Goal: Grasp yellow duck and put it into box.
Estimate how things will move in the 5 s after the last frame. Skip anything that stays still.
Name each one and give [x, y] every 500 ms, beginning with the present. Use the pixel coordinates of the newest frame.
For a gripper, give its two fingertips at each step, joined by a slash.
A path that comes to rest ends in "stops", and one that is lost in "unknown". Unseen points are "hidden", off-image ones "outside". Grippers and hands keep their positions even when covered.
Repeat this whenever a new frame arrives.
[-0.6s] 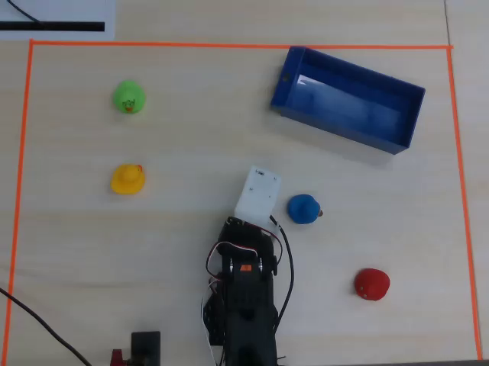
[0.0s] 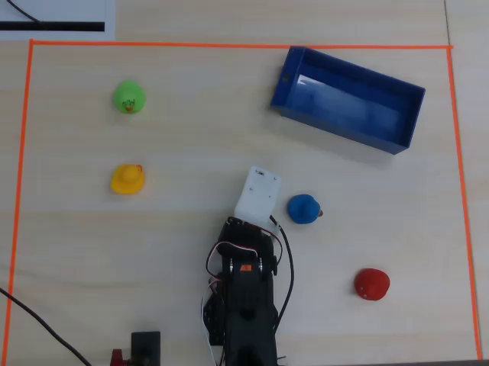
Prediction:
gripper: [243, 225]/[243, 225] [243, 225]/[243, 225] [243, 225]/[238, 223] [241, 209]/[236, 207] [228, 185]/[192, 178] [174, 176]/[124, 183] [157, 170]/[107, 179] [166, 164]/[118, 170] [167, 166]/[119, 171] [159, 171]/[112, 176] [151, 175]/[105, 178]

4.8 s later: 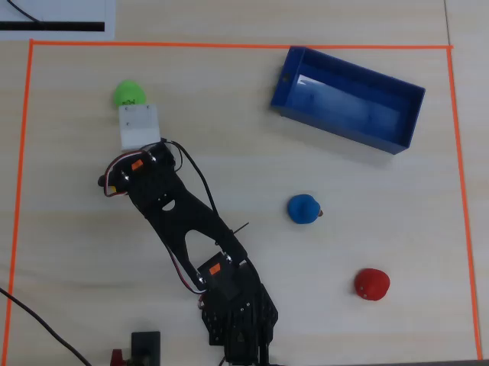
yellow rubber duck: [128, 179] hidden hidden hidden hidden hidden [300, 105] [313, 89] [328, 80] [343, 90] [342, 91]
gripper: [154, 177]/[108, 182] [147, 178]/[101, 181] [144, 177]/[99, 178] [144, 177]/[126, 177] [144, 177]/[138, 177] [212, 116]/[206, 114] [326, 125]/[321, 121] [328, 91]/[324, 86] [339, 85]/[335, 82] [353, 91]/[336, 74] [248, 179]/[248, 179]

